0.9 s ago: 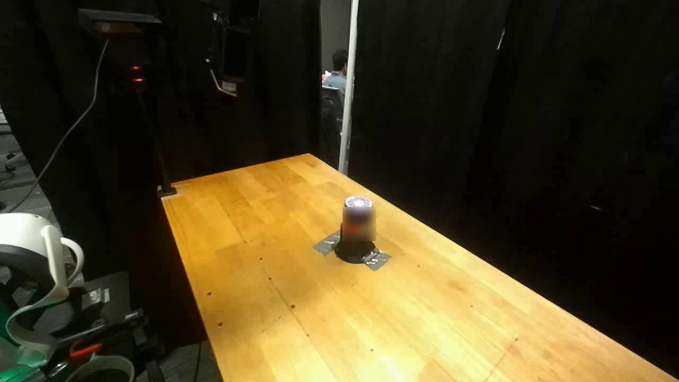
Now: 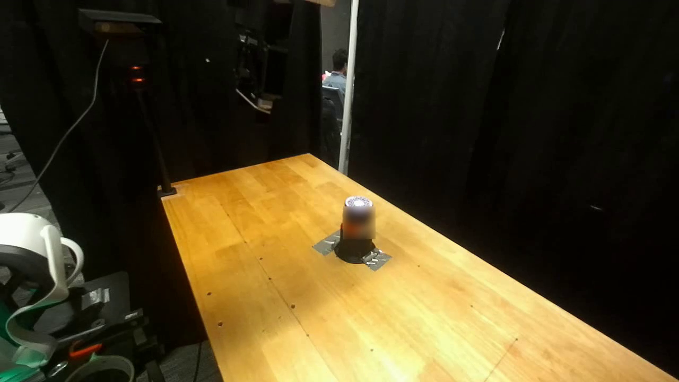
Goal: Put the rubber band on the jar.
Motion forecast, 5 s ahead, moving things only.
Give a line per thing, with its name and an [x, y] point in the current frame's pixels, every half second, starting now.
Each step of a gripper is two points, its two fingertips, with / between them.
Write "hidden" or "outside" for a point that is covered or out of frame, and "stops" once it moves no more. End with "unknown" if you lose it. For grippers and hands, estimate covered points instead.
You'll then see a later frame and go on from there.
light rubber band: [254, 102] [313, 127] [354, 152] [359, 171] [364, 188] [367, 199] [363, 206] [359, 207] [357, 210] [356, 214] [355, 218]
gripper: [261, 123]/[244, 106] [339, 147]/[308, 132] [368, 174]/[336, 158] [374, 194]/[344, 178] [378, 202]/[350, 187] [382, 218]/[354, 203] [376, 223]/[348, 207] [373, 223]/[344, 207] [369, 228]/[339, 211] [368, 233]/[338, 216] [359, 235]/[335, 223]

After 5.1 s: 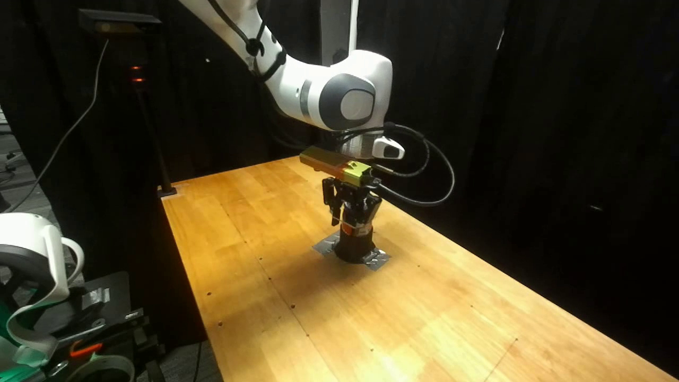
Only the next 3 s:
gripper: [355, 235]/[335, 224] [344, 234]/[338, 231] [341, 235]/[334, 232] [360, 215]/[352, 213] [337, 219]/[331, 217] [328, 240]/[318, 236] [339, 283]/[309, 268]

